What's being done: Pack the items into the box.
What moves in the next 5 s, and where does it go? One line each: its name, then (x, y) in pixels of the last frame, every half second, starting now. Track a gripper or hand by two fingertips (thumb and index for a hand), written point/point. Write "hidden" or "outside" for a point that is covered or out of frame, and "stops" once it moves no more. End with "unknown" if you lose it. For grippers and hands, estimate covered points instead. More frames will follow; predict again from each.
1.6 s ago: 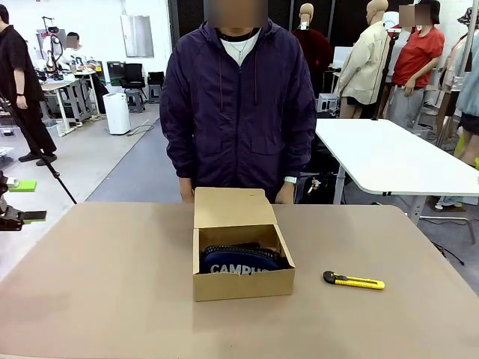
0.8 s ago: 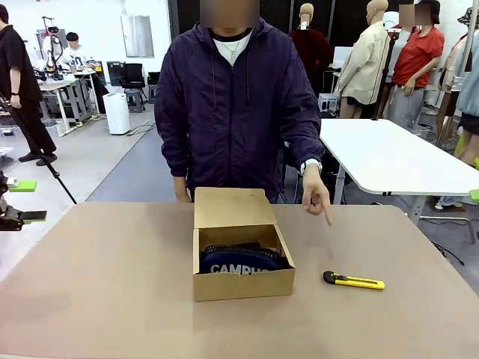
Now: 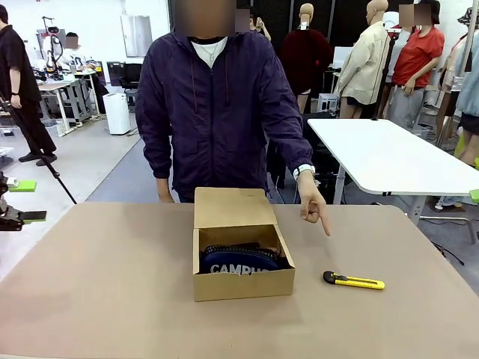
hand on the left: (173, 203)/(169, 211) (174, 203)/(171, 211) (181, 202)/(177, 211) (192, 202)/(188, 210) (197, 202)/(194, 210) (202, 202)/(199, 210) (201, 202)/(198, 210) (195, 202)/(191, 211) (191, 202)/(187, 210) stops
hand on the right: (303, 218)/(329, 235) (306, 214)/(330, 231) (299, 202)/(313, 217) (279, 186)/(275, 192) (284, 200)/(285, 208) (290, 203)/(293, 212) (290, 203)/(293, 212) (282, 203)/(285, 212) (275, 202)/(278, 211) stops
robot's right gripper: (476, 238)/(469, 198) (429, 239)/(412, 208) (417, 257)/(379, 255) (402, 268)/(366, 270) (402, 269)/(366, 269) (372, 244)/(350, 259) (330, 240)/(326, 264) (365, 250)/(370, 274) (363, 247)/(368, 271) (353, 255)/(359, 280) (349, 266)/(358, 291)

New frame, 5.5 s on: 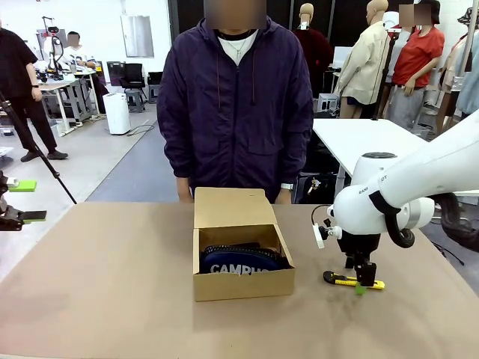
yellow utility knife: (353, 281) (353, 281) (353, 280) (352, 277) (352, 274) (386, 244) (398, 233) (355, 230) (299, 228) (244, 226) (243, 232)
robot's right gripper: (350, 268)/(358, 291) (351, 268)/(359, 290) (352, 271)/(356, 284) (352, 274)/(355, 281) (353, 274)/(355, 281) (388, 242)/(392, 249) (402, 231)/(406, 238) (391, 225)/(394, 231) (309, 203)/(310, 210) (248, 226)/(248, 232) (245, 238)/(245, 244)

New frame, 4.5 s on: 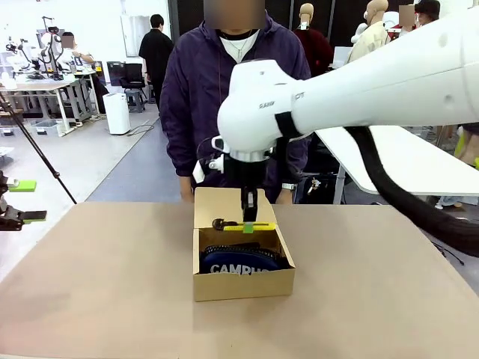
yellow utility knife: (244, 226) (243, 232) (242, 240) hidden hidden hidden hidden hidden hidden hidden hidden
hand on the left: (192, 202)/(189, 210) (192, 202)/(189, 210) (192, 202)/(189, 210) (192, 202)/(189, 210) (192, 202)/(189, 210) (192, 202)/(189, 210) (192, 202)/(188, 210) (192, 202)/(188, 210) (192, 201)/(188, 209) (195, 81)/(190, 92) (209, 126)/(194, 135)
hand on the right: (277, 203)/(281, 212) (277, 203)/(281, 212) (277, 203)/(281, 212) (277, 203)/(281, 212) (276, 203)/(280, 212) (276, 203)/(279, 212) (275, 203)/(279, 212) (275, 203)/(279, 212) (275, 202)/(278, 211) (283, 93)/(287, 105) (271, 131)/(290, 143)
robot's right gripper: (248, 226)/(248, 232) (245, 238)/(245, 244) (246, 234)/(245, 244) (248, 226)/(247, 244) (249, 225)/(247, 245) (282, 208)/(271, 213) (371, 219)/(362, 198) (419, 205)/(425, 172) stops

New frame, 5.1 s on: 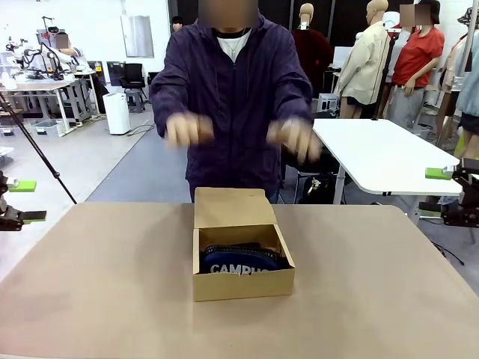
hand on the left: (212, 135)/(195, 144) (215, 155)/(200, 166) (219, 174)/(205, 189) (219, 189)/(208, 206) (207, 188)/(201, 199) (197, 197)/(193, 206) (191, 201)/(187, 210) stops
hand on the right: (269, 138)/(290, 150) (262, 156)/(281, 170) (255, 174)/(272, 190) (253, 190)/(266, 205) (270, 196)/(276, 204) (277, 200)/(281, 209) (281, 202)/(284, 211) (280, 203)/(283, 212) (278, 203)/(282, 212) stops
robot's left gripper: (34, 189)/(44, 215) (34, 189)/(44, 215) (34, 189)/(44, 215) (92, 170)/(91, 194) (147, 183)/(141, 204) (154, 187)/(149, 207) (164, 176)/(160, 196) (180, 182)/(177, 201) (193, 194)/(189, 213) (202, 196)/(199, 216) (203, 199)/(201, 218)
robot's right gripper: (417, 206)/(423, 173) (417, 206)/(423, 173) (417, 206)/(423, 173) (376, 205)/(376, 176) (320, 209)/(313, 187) (315, 211)/(307, 191) (303, 212)/(292, 191) (282, 212)/(272, 192) (273, 218)/(264, 196) (268, 217)/(261, 195) (266, 216)/(261, 194)

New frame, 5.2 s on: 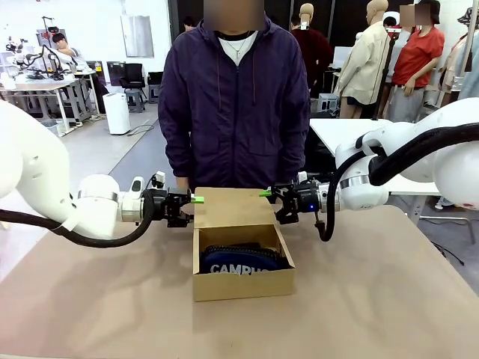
cardboard box with hinged lid: (242, 246) (242, 245) (242, 243) (241, 236) (241, 232) (241, 232) (241, 233) (242, 237) (242, 245) (242, 250) (243, 256)
robot's left gripper: (205, 201)/(203, 217) (207, 205)/(205, 214) (204, 197)/(203, 206) (200, 186)/(199, 194) (200, 193)/(200, 197) (200, 194)/(200, 198) (200, 191)/(199, 194) (202, 190)/(201, 189) (204, 207)/(204, 202) (203, 215)/(205, 208) (190, 231)/(197, 217)
robot's right gripper: (265, 215)/(260, 194) (263, 212)/(259, 196) (263, 209)/(260, 195) (268, 203)/(267, 190) (271, 201)/(271, 193) (272, 202)/(271, 194) (270, 196)/(269, 192) (270, 196)/(272, 199) (277, 201)/(278, 210) (273, 211)/(273, 222) (282, 212)/(284, 229)

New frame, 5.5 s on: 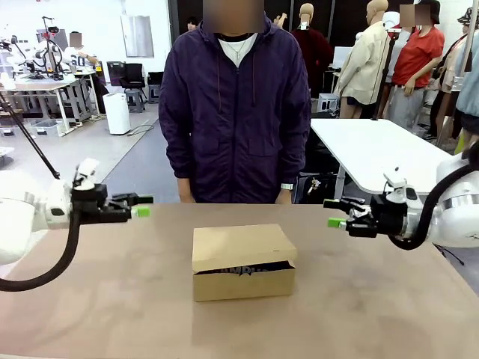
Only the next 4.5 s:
hand on the left: (193, 203)/(189, 211) (193, 203)/(189, 211) (193, 203)/(189, 211) (193, 203)/(189, 211) (193, 203)/(188, 211) (193, 203)/(188, 211) (199, 198)/(195, 207) (209, 191)/(207, 200) (207, 222)/(205, 232) (205, 252)/(202, 264)
hand on the right: (276, 203)/(280, 212) (276, 203)/(279, 212) (275, 203)/(279, 212) (275, 203)/(278, 212) (274, 203)/(278, 212) (273, 203)/(277, 212) (269, 197)/(273, 205) (262, 188)/(266, 194) (272, 219)/(274, 228) (282, 250)/(281, 262)
robot's left gripper: (152, 217)/(156, 203) (182, 187)/(180, 177) (217, 232)/(218, 217) (218, 255)/(219, 240) (217, 260)/(220, 245) (203, 239)/(206, 225) (140, 176)/(145, 185) (72, 175)/(78, 200) (66, 176)/(72, 201) (67, 176)/(73, 201)
robot's right gripper: (322, 206)/(326, 223) (297, 188)/(297, 200) (268, 203)/(268, 216) (258, 237)/(261, 256) (259, 239)/(263, 259) (279, 210)/(283, 223) (343, 196)/(351, 189) (419, 207)/(441, 186) (423, 213)/(444, 192) (423, 213)/(445, 191)

